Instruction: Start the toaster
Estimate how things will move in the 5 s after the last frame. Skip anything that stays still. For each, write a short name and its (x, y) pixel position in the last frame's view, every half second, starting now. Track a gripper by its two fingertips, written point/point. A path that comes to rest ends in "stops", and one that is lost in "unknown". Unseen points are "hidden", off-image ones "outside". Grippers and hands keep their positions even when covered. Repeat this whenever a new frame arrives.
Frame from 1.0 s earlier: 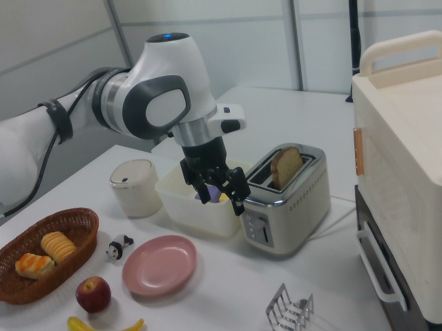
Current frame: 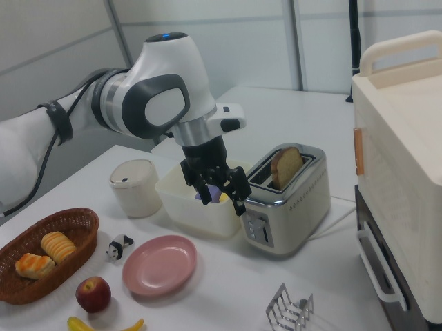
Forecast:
toaster lever: (258, 224) (258, 224) (258, 224) (258, 224) (258, 224) (258, 224) (258, 224) (258, 225) (259, 230) (261, 235) (262, 239)
slice of bread: (287, 169) (287, 169) (287, 169) (287, 169) (287, 169) (287, 169) (287, 169) (287, 169) (288, 173) (288, 178) (289, 183)
gripper: (241, 213)/(210, 203) (234, 215)/(221, 210) (227, 216)/(227, 216) (238, 217)/(238, 217) (247, 224)/(247, 224) (257, 230)/(257, 230) (260, 230)/(259, 230) (260, 227)/(259, 227) (259, 229)/(258, 228) (262, 234)/(261, 234) (263, 241)/(262, 241)

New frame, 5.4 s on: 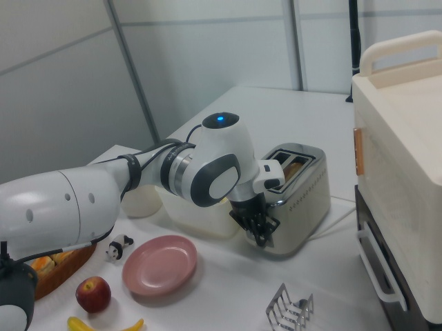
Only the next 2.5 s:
toaster lever: (262, 242) (262, 242) (261, 234) (258, 224) stops
slice of bread: (290, 185) (290, 185) (289, 178) (287, 169) stops
gripper: (263, 243)/(263, 243) (264, 244)/(263, 244) (266, 232)/(266, 232) (253, 219)/(252, 219) (237, 208)/(235, 207) (250, 210)/(220, 201)

